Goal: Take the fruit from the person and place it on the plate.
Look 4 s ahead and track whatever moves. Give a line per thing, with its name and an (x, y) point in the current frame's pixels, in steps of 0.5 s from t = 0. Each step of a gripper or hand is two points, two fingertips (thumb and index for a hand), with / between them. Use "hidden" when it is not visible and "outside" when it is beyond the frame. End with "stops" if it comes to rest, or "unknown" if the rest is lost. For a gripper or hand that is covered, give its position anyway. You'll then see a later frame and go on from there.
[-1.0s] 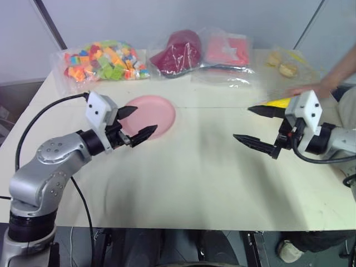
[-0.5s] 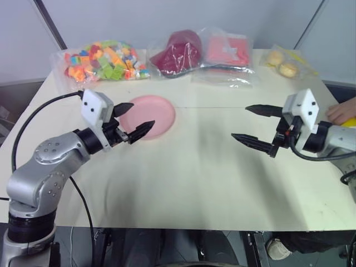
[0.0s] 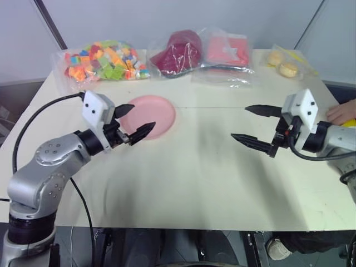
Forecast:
yellow banana: (345, 125) (320, 108) (194, 50) (165, 42) (161, 43) (158, 42) (154, 61) (150, 85) (146, 110)
left gripper: (135, 105)/(156, 122) (136, 104)/(157, 121) (132, 98)/(154, 113) (129, 72)/(154, 84) (141, 57)/(161, 65) (149, 51)/(162, 53) (143, 67)/(158, 71) (136, 87)/(154, 95) (129, 108)/(150, 118)
person's hand: (333, 123)/(326, 115) (337, 111)/(317, 98) (198, 32)/(194, 25) (166, 21)/(166, 13) (162, 21)/(163, 13) (159, 19)/(161, 12) (206, 48)/(207, 41) (266, 85)/(265, 78) (326, 122)/(323, 115)

